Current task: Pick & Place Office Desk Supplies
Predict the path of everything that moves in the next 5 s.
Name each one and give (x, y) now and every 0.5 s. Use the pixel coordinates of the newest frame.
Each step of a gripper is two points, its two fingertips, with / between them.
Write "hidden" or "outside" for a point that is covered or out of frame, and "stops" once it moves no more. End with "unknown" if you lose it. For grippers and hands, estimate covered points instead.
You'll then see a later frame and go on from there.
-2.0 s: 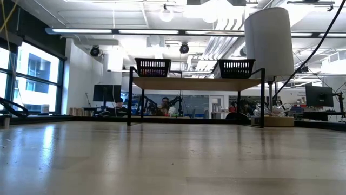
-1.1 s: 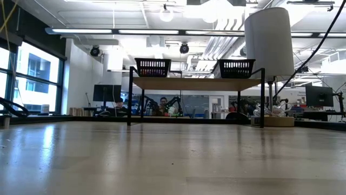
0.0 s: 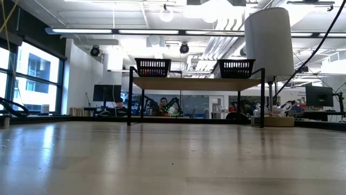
black slotted plastic basket: hidden hidden hidden hidden hidden hidden hidden (76, 91) (129, 43) (145, 6) hidden
robot's left gripper: outside outside outside outside outside outside outside (8, 95)/(8, 95) (89, 16)/(89, 16) outside outside
robot's right gripper: outside outside outside outside outside outside outside (230, 10)/(237, 21) outside/(263, 10) outside outside

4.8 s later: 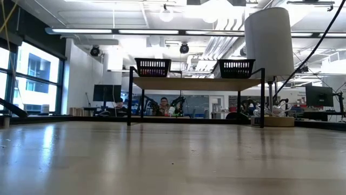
black slotted plastic basket: hidden hidden hidden (157, 1) hidden (157, 3) (156, 8) (155, 12) (159, 17) (184, 21) (208, 25)
robot's right gripper: outside outside outside outside outside outside outside outside (207, 24)/(207, 24) (212, 39)/(212, 39) (213, 21)/(213, 21)

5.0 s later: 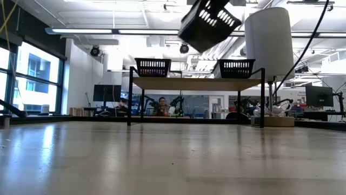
black slotted plastic basket: (208, 25) (203, 39) (198, 53) (194, 63) (194, 66) (193, 69) stops
robot's right gripper: (213, 21)/(213, 21) (202, 44)/(202, 44) (192, 53)/(192, 53) (193, 59)/(193, 59) (192, 67)/(192, 67) (192, 69)/(192, 69) (193, 52)/(193, 50) outside outside outside outside

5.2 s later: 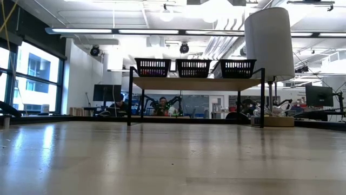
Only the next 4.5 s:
robot's left gripper: outside outside (82, 11)/(82, 11) (86, 39)/(86, 39) (89, 56)/(89, 56) (93, 64)/(93, 64) (94, 73)/(94, 73) stops
robot's right gripper: outside outside (284, 7)/(284, 8) (280, 32)/(280, 32) (277, 39)/(277, 39) (279, 49)/(279, 49) (295, 48)/(295, 48) (291, 48)/(291, 48) stops

